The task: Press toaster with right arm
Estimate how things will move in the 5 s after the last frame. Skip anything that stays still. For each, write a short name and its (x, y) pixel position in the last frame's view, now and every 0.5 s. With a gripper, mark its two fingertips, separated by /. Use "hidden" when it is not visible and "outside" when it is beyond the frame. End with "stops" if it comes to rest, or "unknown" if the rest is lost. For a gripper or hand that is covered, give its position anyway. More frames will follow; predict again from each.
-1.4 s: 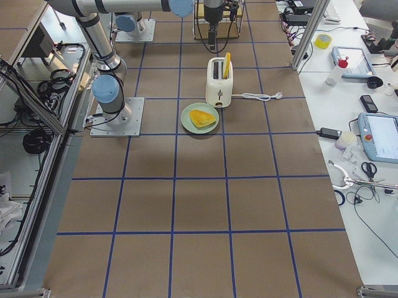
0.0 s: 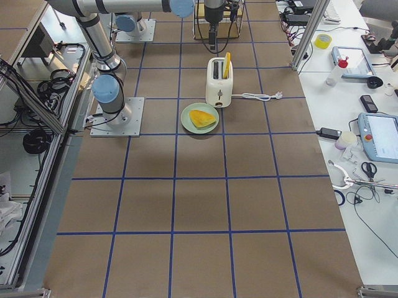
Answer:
toaster lever: (220, 94) (220, 94) (220, 94) (220, 94) (220, 95) (220, 96) (220, 98) (220, 100) (220, 101) stops
robot gripper: (211, 49)/(213, 49) (213, 53)/(214, 53) (216, 63)/(218, 63) (220, 74)/(222, 74) (221, 83)/(223, 83) (220, 91)/(222, 91) (220, 97)/(221, 97) (220, 99)/(221, 99) (220, 101)/(222, 101) stops

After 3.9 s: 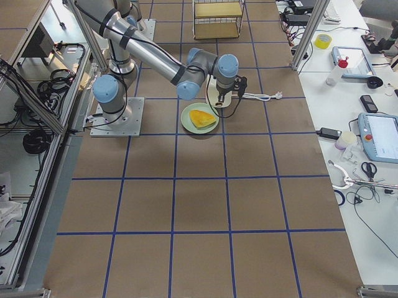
robot gripper: (220, 101)/(221, 101) (220, 102)/(222, 102) (220, 104)/(222, 104) (221, 104)/(223, 104) (221, 101)/(223, 101) (221, 97)/(223, 97) (220, 90)/(222, 90) (216, 78)/(218, 78) (215, 67)/(217, 67) (214, 62)/(216, 62) (214, 58)/(216, 58)

